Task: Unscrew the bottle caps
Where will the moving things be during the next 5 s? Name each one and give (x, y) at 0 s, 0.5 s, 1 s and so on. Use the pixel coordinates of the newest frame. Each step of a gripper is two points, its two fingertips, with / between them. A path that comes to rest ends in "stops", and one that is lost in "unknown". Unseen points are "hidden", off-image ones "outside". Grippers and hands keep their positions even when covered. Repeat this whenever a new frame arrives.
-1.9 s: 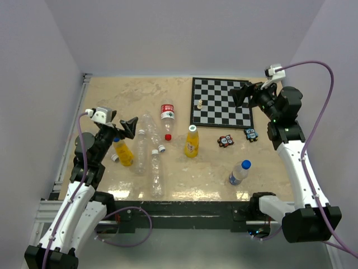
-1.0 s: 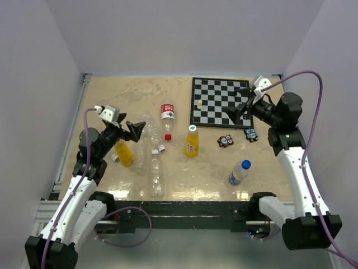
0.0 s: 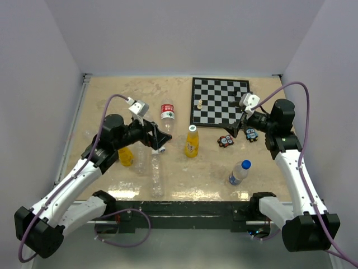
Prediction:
orange juice bottle with white cap: (192, 142) (192, 142) (192, 142) (192, 142) (192, 141) (192, 137) (189, 134) stops
left gripper: (172, 137)/(157, 124) (191, 138)/(183, 120) (193, 136)/(193, 119) (195, 134)/(198, 120) (193, 134)/(196, 122) (189, 130)/(189, 121) (185, 126)/(181, 117) (182, 124)/(177, 115) stops
right gripper: (220, 125)/(231, 103) (219, 126)/(229, 105) (218, 126)/(229, 105) (218, 126)/(229, 105) (218, 127)/(228, 105) (216, 130)/(225, 107) (208, 141)/(214, 117) (202, 147)/(204, 123) (202, 149)/(203, 125) (201, 149)/(202, 126) (200, 150)/(200, 126)

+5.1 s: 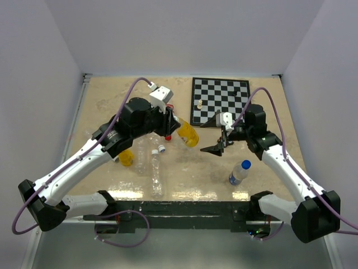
orange juice bottle with white cap: (187, 132) (190, 134) (193, 139) (194, 140) stops
left gripper: (180, 124)/(175, 114) (183, 125)/(177, 116) (186, 130)/(181, 120) (188, 132)/(182, 121) (189, 133)/(182, 122) (189, 135)/(181, 122) (185, 138)/(174, 119) (175, 142)/(162, 120) (177, 145)/(165, 121) (180, 145)/(171, 120) (180, 146)/(171, 120)
right gripper: (200, 150)/(200, 126) (195, 153)/(194, 130) (193, 152)/(194, 129) (191, 154)/(195, 129) (191, 155)/(196, 129) (190, 151)/(199, 131) (191, 149)/(201, 130) (194, 147)/(202, 130) stops

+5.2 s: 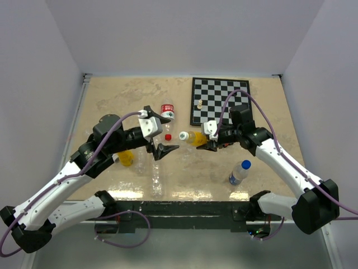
left gripper: (180, 146)/(171, 120) (180, 150)/(172, 124) (182, 150)/(176, 124) (185, 146)/(181, 128) (187, 142)/(186, 132) (186, 132)/(183, 128) (182, 132)/(174, 126) (177, 133)/(165, 124) (173, 133)/(156, 122) (169, 143)/(155, 123) (169, 148)/(157, 124)

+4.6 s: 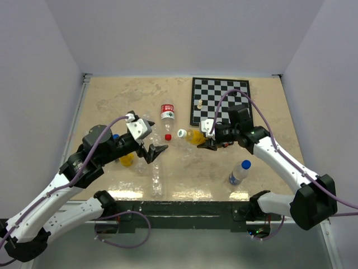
left gripper: (168, 146)/(155, 123) (169, 148)/(158, 124) (170, 152)/(159, 127) (172, 156)/(167, 131) (183, 147)/(179, 127) (185, 143)/(184, 133) (183, 141)/(181, 133) (180, 137)/(174, 131) (177, 133)/(168, 129) (171, 138)/(158, 125) (167, 144)/(152, 122)

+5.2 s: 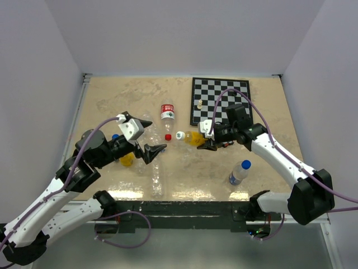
left gripper: (167, 145)/(153, 122) (168, 148)/(155, 124) (168, 150)/(157, 124) (168, 151)/(159, 125) (171, 153)/(163, 128) (174, 153)/(167, 127) (176, 152)/(169, 127) (182, 150)/(178, 127) (184, 147)/(180, 131) (184, 145)/(181, 132) (183, 141)/(181, 133)

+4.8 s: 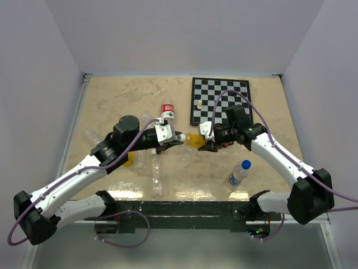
left gripper: (183, 142)/(182, 133) (183, 140)/(180, 134) (183, 138)/(180, 134) (183, 137)/(180, 133) (182, 137)/(176, 133) (175, 140)/(164, 127) (174, 146)/(163, 124) (179, 148)/(173, 127) (182, 146)/(180, 132) (183, 144)/(182, 135) (183, 139)/(180, 134)

